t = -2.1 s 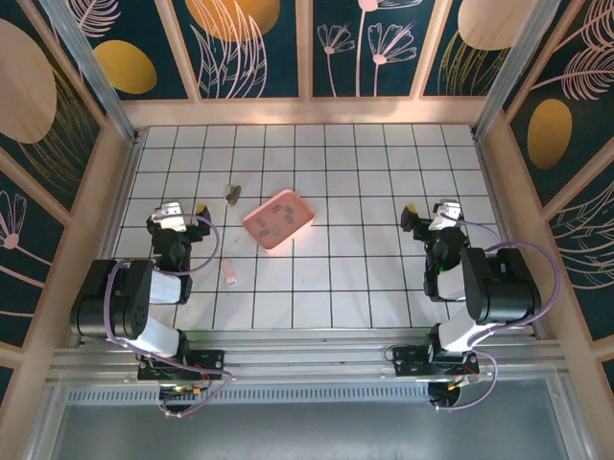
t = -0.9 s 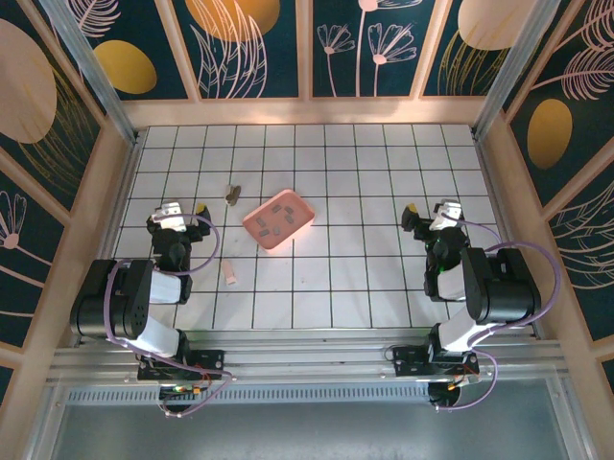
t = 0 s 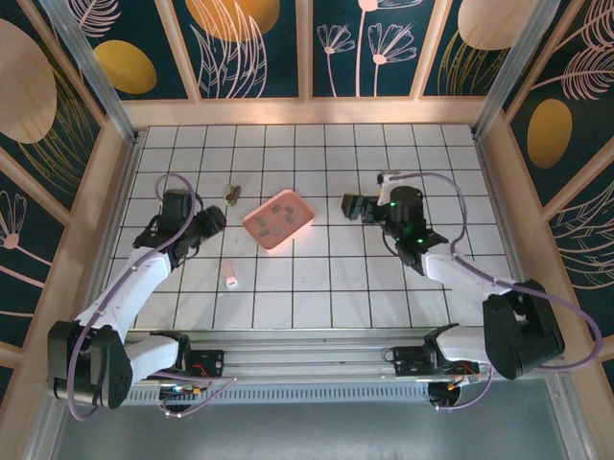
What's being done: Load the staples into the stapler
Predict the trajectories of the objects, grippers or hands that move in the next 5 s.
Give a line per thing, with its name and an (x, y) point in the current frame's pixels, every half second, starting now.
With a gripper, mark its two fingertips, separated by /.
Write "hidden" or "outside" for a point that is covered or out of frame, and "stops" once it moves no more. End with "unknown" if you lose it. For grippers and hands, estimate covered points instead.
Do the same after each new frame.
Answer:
pink stapler: (228, 273) (228, 273) (228, 273) (229, 266) (231, 258) (239, 247) (259, 231) (271, 222) stops
robot's left gripper: (201, 226)/(217, 216) (214, 268)/(230, 258) (219, 267)/(229, 262) (220, 268)/(230, 263) (222, 263)/(227, 261) (239, 219)/(243, 219) (262, 215)/(263, 219) (267, 218)/(268, 223) (268, 220)/(269, 225) (269, 219)/(269, 224) (266, 210)/(269, 229)
robot's right gripper: (348, 195)/(378, 194) (321, 218)/(350, 218) (318, 218)/(346, 217) (317, 216)/(346, 216) (318, 218)/(346, 217) (315, 207)/(338, 195) (293, 216)/(302, 191) (282, 228)/(281, 206) (278, 232)/(275, 215) (277, 230)/(275, 219) (283, 233)/(283, 225)

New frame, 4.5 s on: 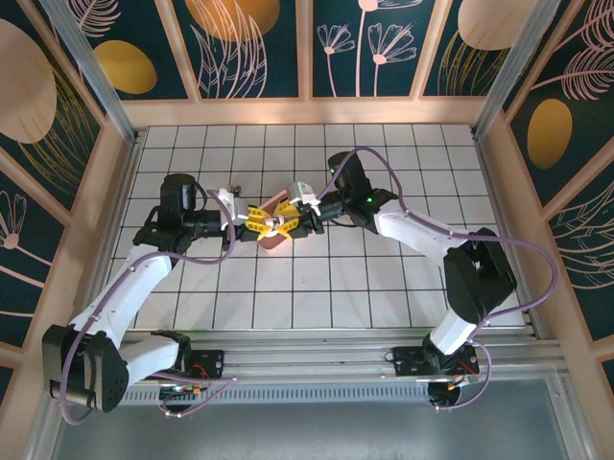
pink stapler: (273, 224) (274, 226) (274, 227) (275, 229) (275, 230) (276, 230) (278, 230) (281, 234) stops
robot's left gripper: (269, 219)/(269, 224) (266, 210)/(269, 229) (269, 218)/(272, 236) (271, 219)/(273, 238) (272, 221)/(274, 236) (273, 225)/(274, 235) (273, 223)/(275, 235) (274, 224)/(275, 231) stops
robot's right gripper: (277, 230)/(274, 219) (283, 233)/(282, 225) (281, 230)/(283, 223) (280, 234)/(281, 227) (281, 237)/(282, 229) (280, 236)/(280, 228) (280, 235)/(281, 227) (280, 235)/(281, 228) (294, 239)/(295, 231) (304, 245)/(306, 239) (304, 241)/(310, 226)

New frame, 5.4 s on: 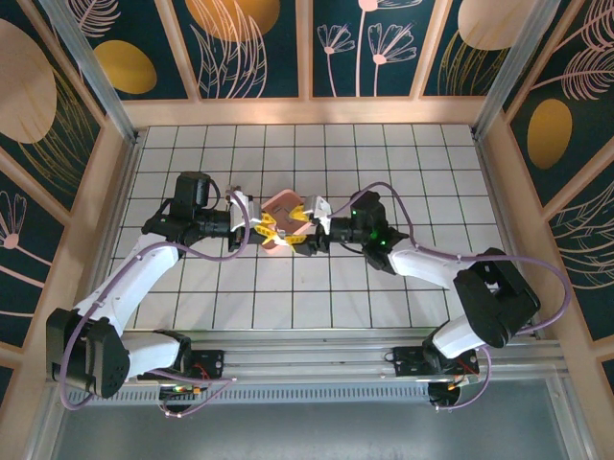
pink stapler: (282, 238) (294, 229) (306, 220) (330, 207) (344, 208) stops
robot's left gripper: (275, 225)/(275, 229) (275, 225)/(275, 229) (268, 205)/(275, 224) (237, 202)/(256, 202) (226, 205)/(246, 200) (215, 206)/(236, 199) (216, 196)/(238, 190) (218, 193)/(240, 190) (223, 197)/(236, 197) (225, 199)/(234, 198) (236, 185)/(244, 187)
robot's right gripper: (286, 238)/(290, 217) (278, 242)/(279, 229) (295, 234)/(298, 227) (330, 206)/(337, 206) (341, 207)/(348, 208) (342, 204)/(350, 205) (338, 193)/(355, 195) (332, 180)/(350, 181) (330, 182)/(348, 182) (330, 179)/(348, 179) (315, 180)/(329, 174)

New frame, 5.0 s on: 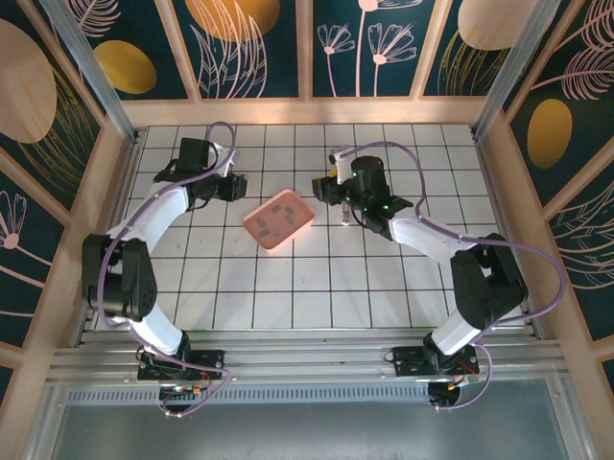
grey stapler: (239, 184) (255, 211) (261, 223) (264, 224) (264, 222) (272, 217) (275, 212) (274, 211) (284, 216) (288, 220) (289, 221)
robot's left gripper: (236, 185)/(244, 187) (255, 208)/(258, 216) (260, 220)/(261, 229) (264, 222)/(264, 231) (264, 220)/(265, 233) (259, 209)/(264, 230) (268, 209)/(272, 230) (275, 210)/(278, 225) (279, 211)/(280, 214) (284, 219)/(284, 224) (285, 221)/(285, 226)
robot's right gripper: (315, 180)/(330, 174) (285, 207)/(293, 190) (272, 228)/(272, 208) (268, 232)/(267, 214) (268, 228)/(268, 222) (285, 214)/(288, 212) (286, 211)/(290, 212) (284, 214)/(287, 214) (288, 218)/(299, 214) (304, 227)/(308, 208) (296, 230)/(296, 216)

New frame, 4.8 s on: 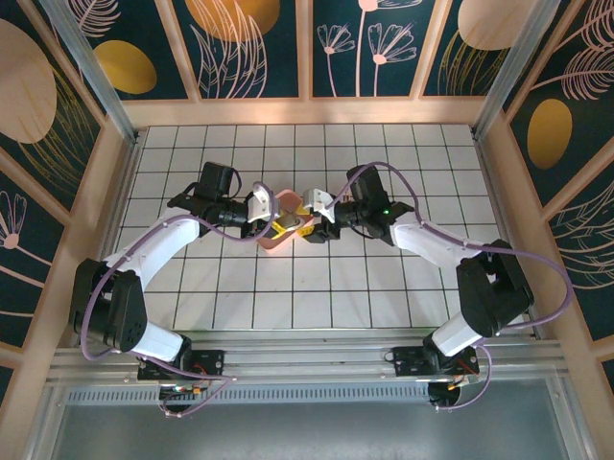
grey stapler: (289, 220) (289, 221) (289, 221) (289, 220) (290, 220) (297, 225) (303, 230) (301, 235) (298, 232) stops
robot's left gripper: (285, 221)/(285, 225) (285, 220)/(285, 227) (287, 211)/(287, 229) (289, 211)/(289, 225) (289, 215)/(289, 223) (289, 218)/(289, 223) (290, 217)/(290, 222) (290, 208)/(290, 219) (298, 214)/(297, 233) (297, 223)/(296, 230) (299, 222)/(299, 229)
robot's right gripper: (297, 231)/(298, 214) (296, 226)/(296, 220) (295, 224)/(295, 218) (293, 225)/(293, 220) (293, 226)/(293, 221) (302, 231)/(303, 226) (309, 234)/(310, 229) (309, 240)/(310, 235) (298, 232)/(299, 227) (300, 234)/(301, 229) (305, 234)/(306, 229)

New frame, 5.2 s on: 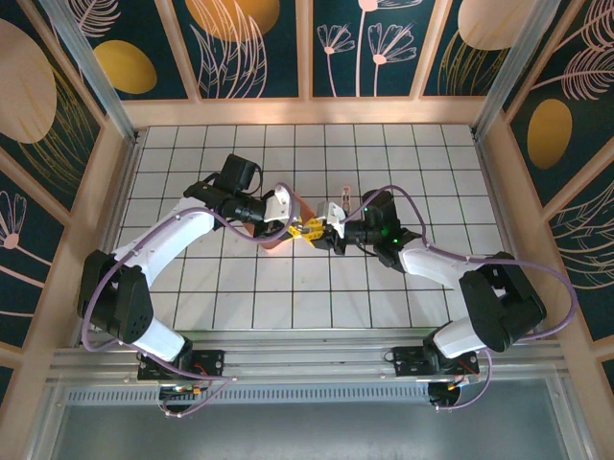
grey stapler: (301, 228) (301, 228) (300, 227) (303, 225) (305, 219) (303, 212) (304, 209) (305, 206) (308, 204) (315, 196) (324, 192)
robot's left gripper: (299, 223)/(299, 230) (299, 222)/(298, 233) (299, 223)/(298, 232) (299, 215)/(298, 223) (297, 204)/(296, 212) (292, 197)/(292, 206) (292, 196)/(292, 205) (294, 194)/(294, 203) (298, 194)/(297, 203) (296, 190)/(296, 210) (295, 188)/(302, 210)
robot's right gripper: (305, 234)/(306, 229) (304, 235)/(304, 230) (301, 234)/(302, 228) (313, 232)/(314, 227) (317, 229)/(318, 223) (315, 238)/(321, 224) (316, 222)/(321, 213) (322, 213)/(322, 211) (320, 208)/(319, 207) (326, 202)/(327, 202) (345, 200)/(348, 200)

